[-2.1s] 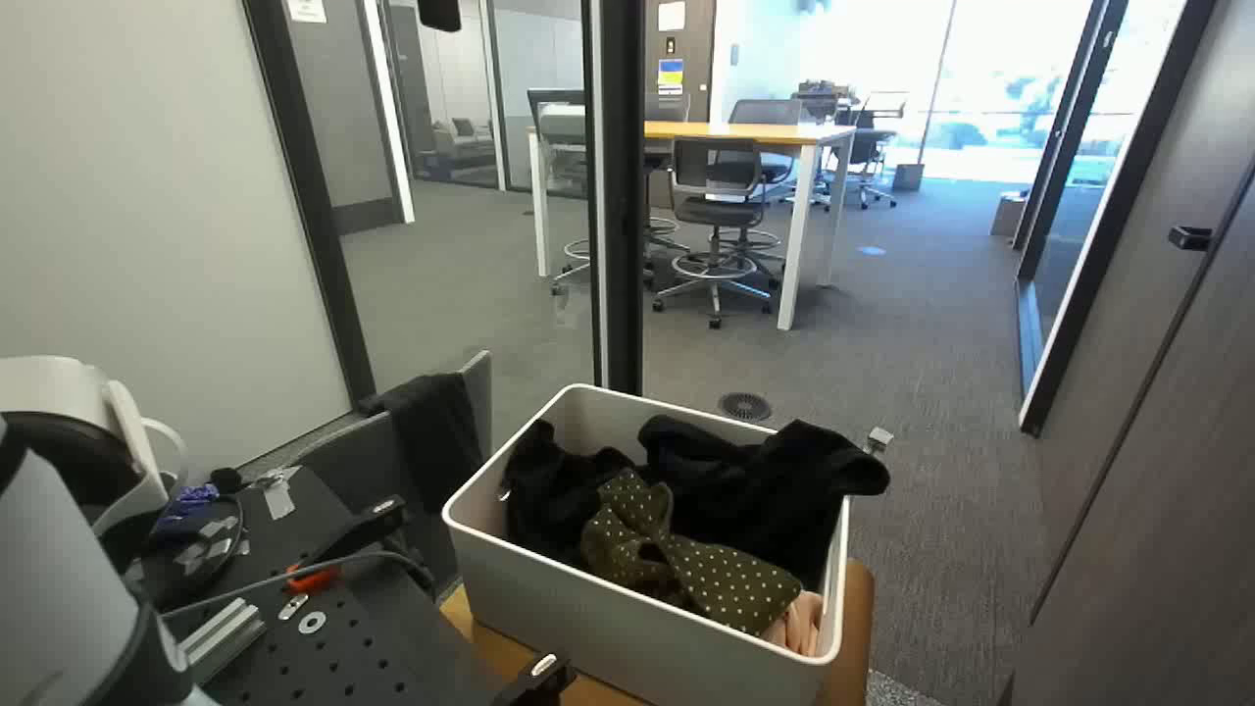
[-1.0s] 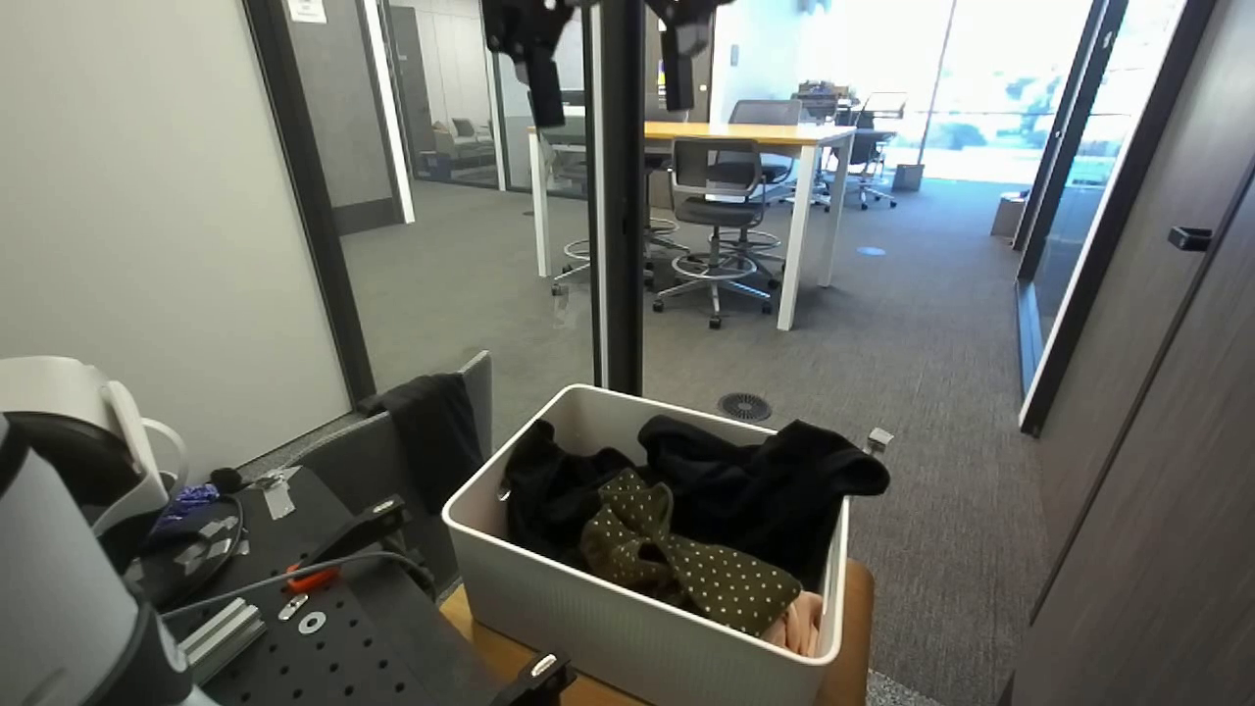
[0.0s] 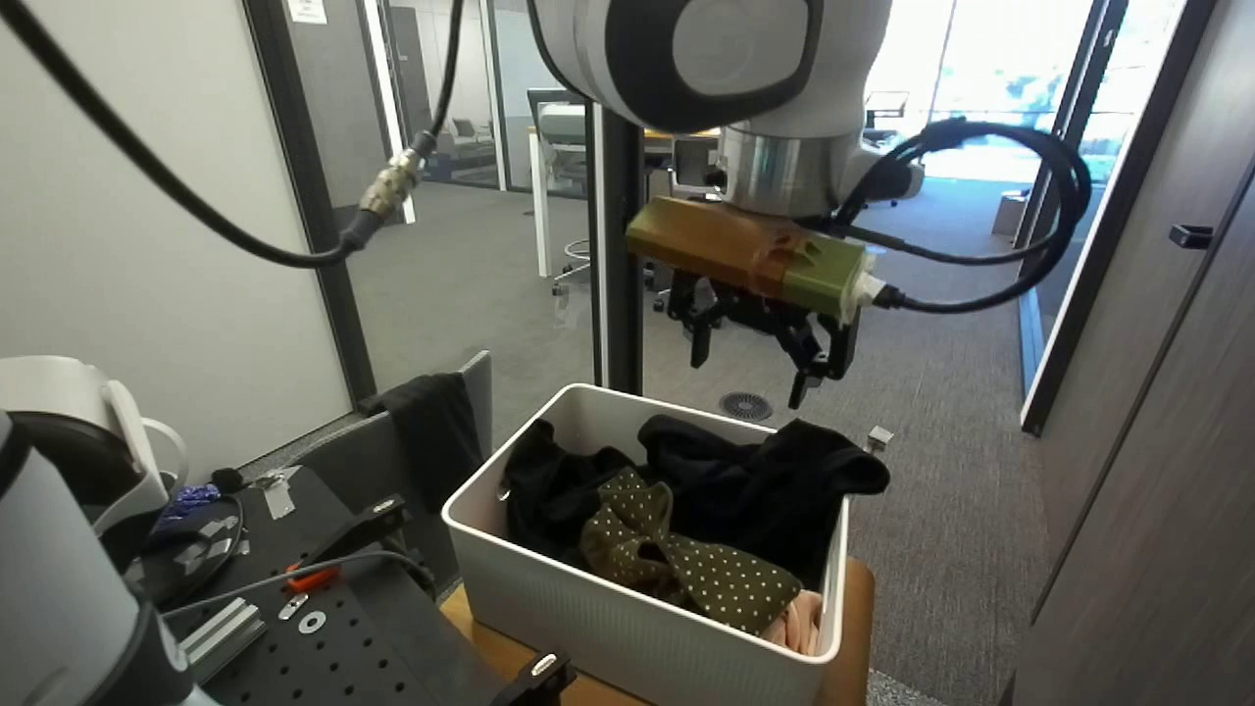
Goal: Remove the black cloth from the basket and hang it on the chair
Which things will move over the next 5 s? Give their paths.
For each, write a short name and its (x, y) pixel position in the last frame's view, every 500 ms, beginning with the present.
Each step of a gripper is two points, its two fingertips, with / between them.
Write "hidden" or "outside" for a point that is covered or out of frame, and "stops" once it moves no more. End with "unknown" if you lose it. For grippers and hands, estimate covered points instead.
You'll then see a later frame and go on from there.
black cloth: (696, 490) (696, 490) (696, 490) (696, 492) (695, 494) (694, 496) (694, 496) (692, 494) (692, 496) (689, 494) (676, 463)
gripper: (793, 402)/(703, 367) (792, 439)/(714, 400) (796, 489)/(721, 449) (809, 511)/(737, 470) (815, 516)/(745, 475) (814, 509)/(747, 469) (815, 508)/(748, 467) (811, 503)/(765, 475) (793, 499)/(785, 494) (783, 493)/(776, 488) (755, 417)/(748, 413)

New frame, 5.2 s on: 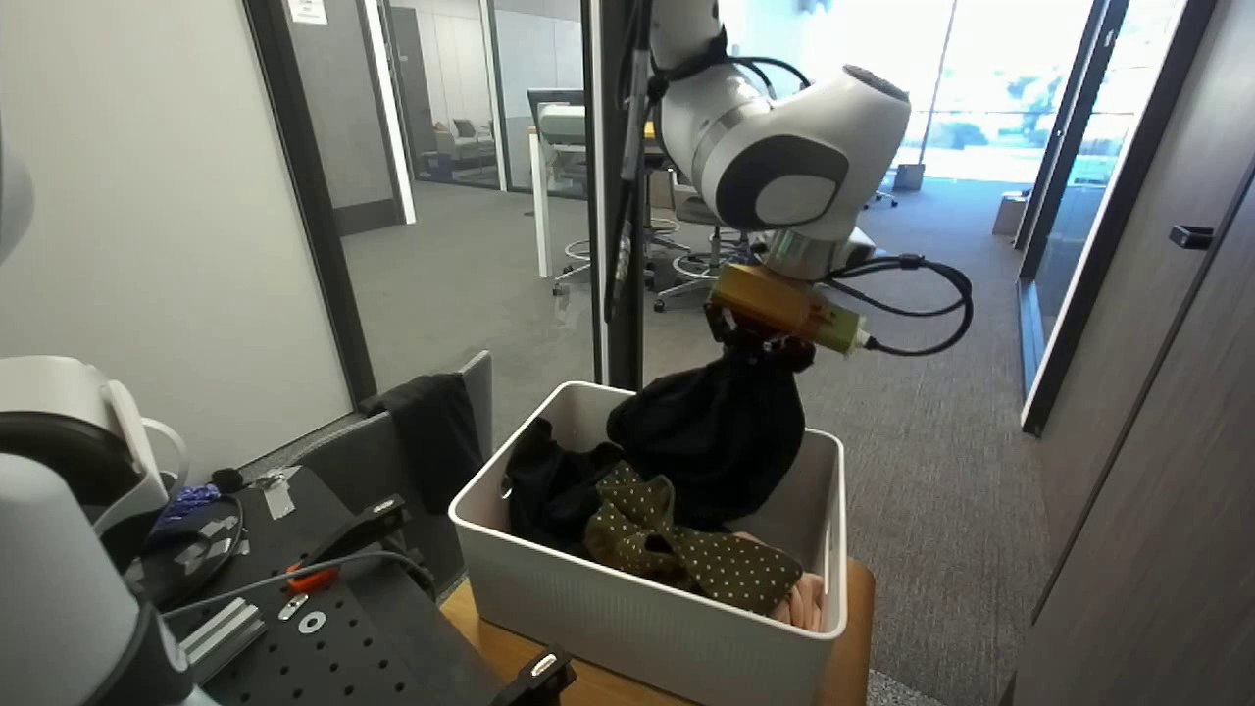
black cloth: (671, 451) (644, 390) (612, 324) (575, 273) (538, 222) (543, 223) (532, 246) (509, 277) (485, 311) (461, 349) (470, 373)
gripper: (737, 374)/(731, 372) (690, 261)/(683, 261) (610, 150)/(603, 150) (559, 54)/(553, 55) outside outside (528, 74)/(524, 74) (477, 118)/(473, 118) (393, 142)/(389, 142) (345, 215)/(342, 214) (364, 288)/(361, 288)

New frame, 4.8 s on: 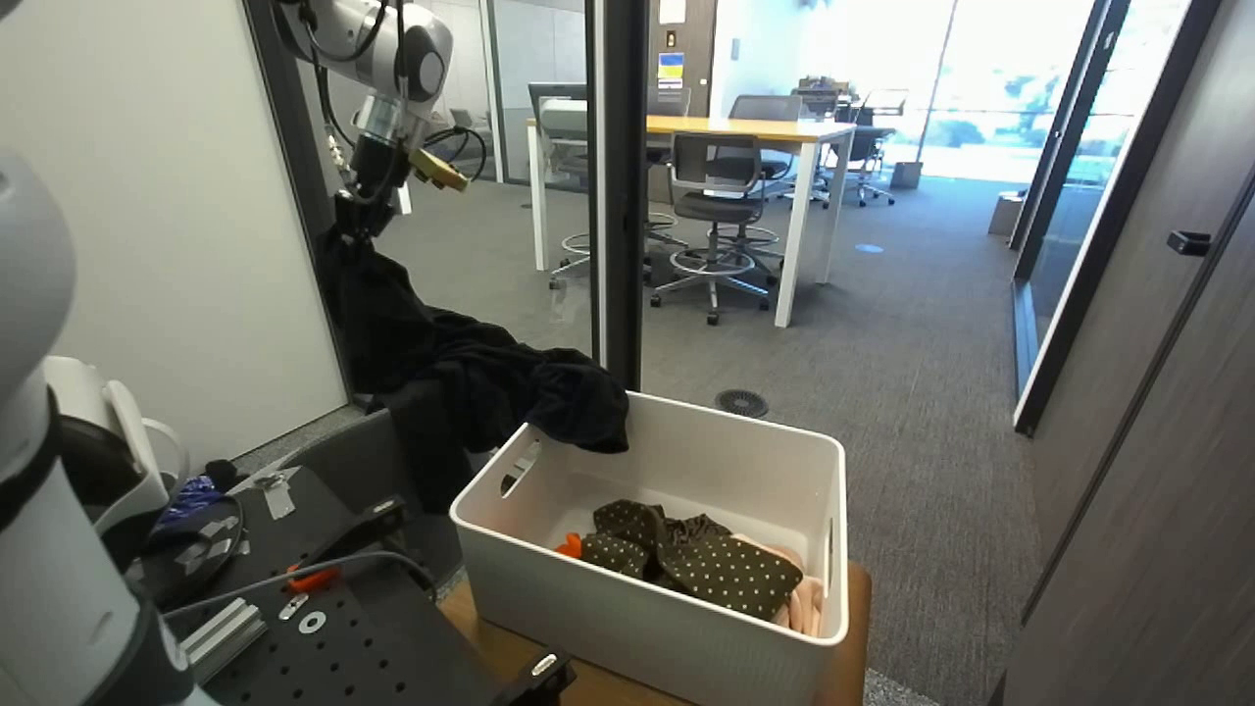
black cloth: (465, 367) (477, 381) (484, 388) stops
gripper: (354, 262)/(350, 262) (382, 321)/(379, 322) (390, 351)/(387, 351) (400, 341)/(391, 340) (459, 286)/(431, 283) (549, 230)/(512, 228) (572, 266)/(529, 260) (572, 334)/(524, 331) (584, 365)/(535, 368) (583, 387)/(534, 391) (568, 393)/(544, 396)

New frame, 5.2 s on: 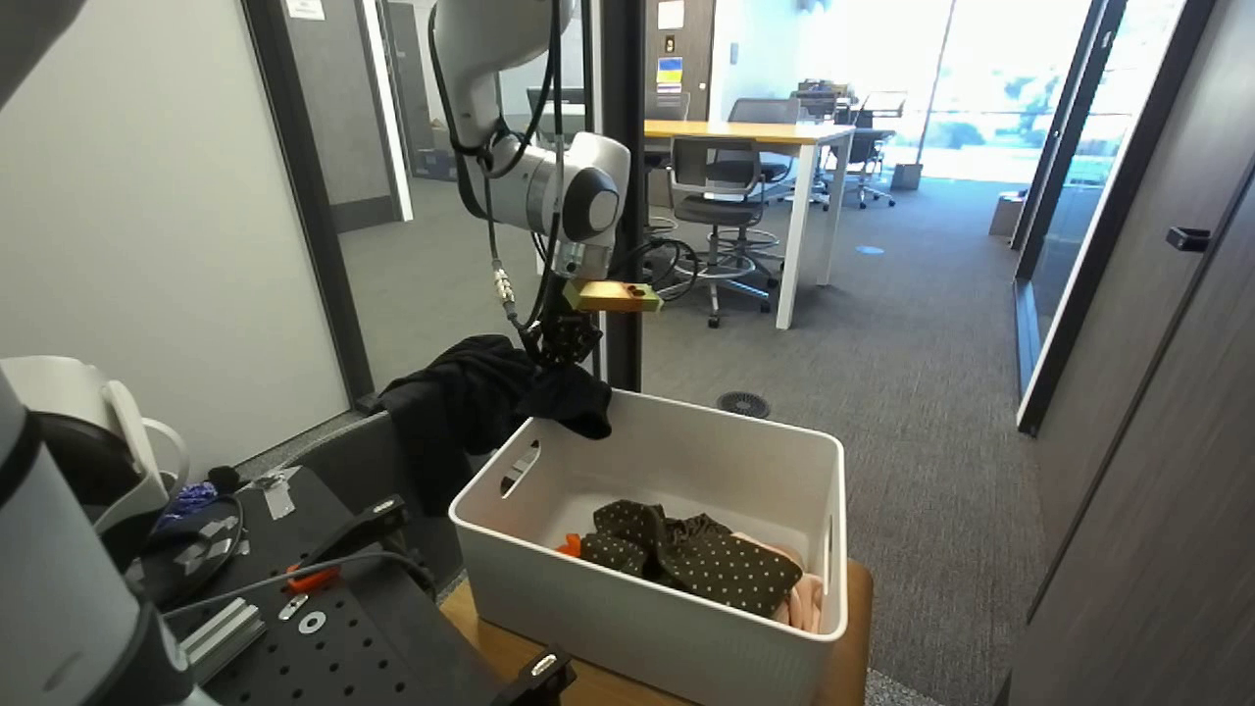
black cloth: (486, 394) (481, 390) (477, 386) (477, 392) (472, 400) (468, 405) stops
gripper: (557, 387)/(545, 389) (529, 364)/(524, 365) (513, 348)/(509, 348) (516, 359)/(512, 359) (517, 397)/(514, 396) (526, 401)/(515, 399) (558, 376)/(528, 372) (614, 305)/(573, 301) (651, 230)/(593, 228) (646, 166)/(568, 164) (589, 74)/(495, 78)

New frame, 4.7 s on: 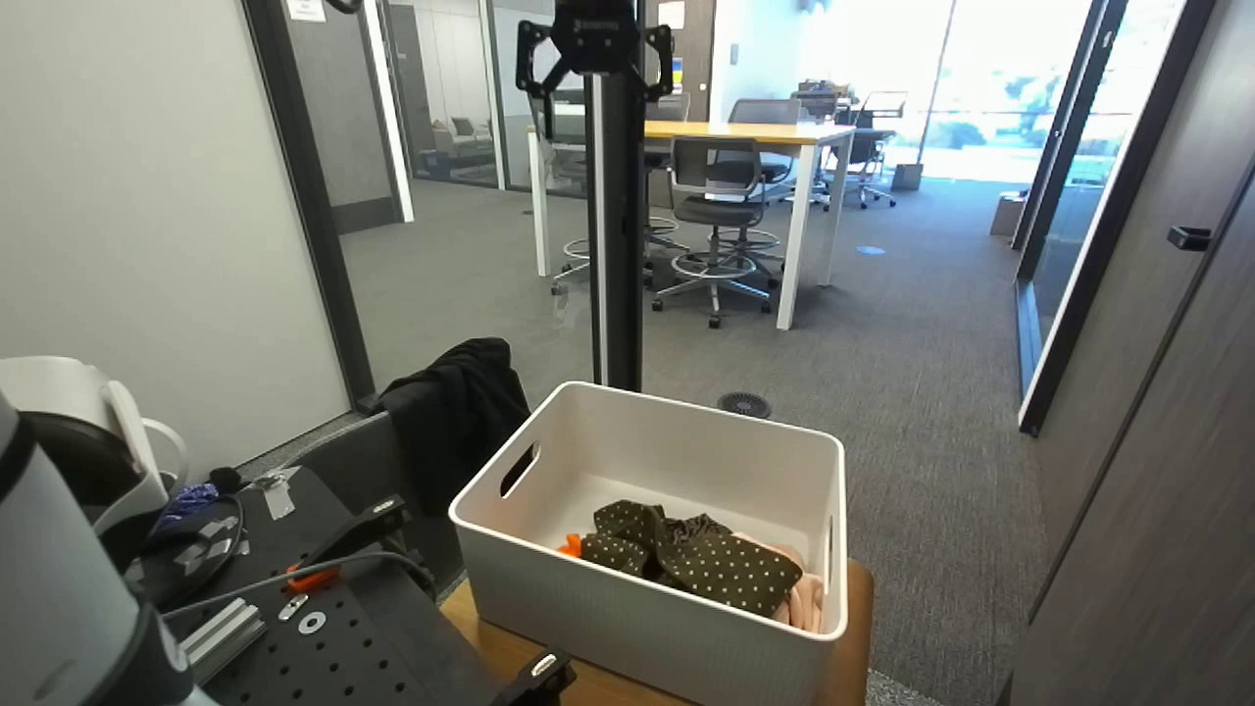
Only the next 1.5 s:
gripper: (639, 139)/(556, 138) (559, 44)/(460, 51) (536, 55)/(430, 52) (537, 83)/(430, 74)

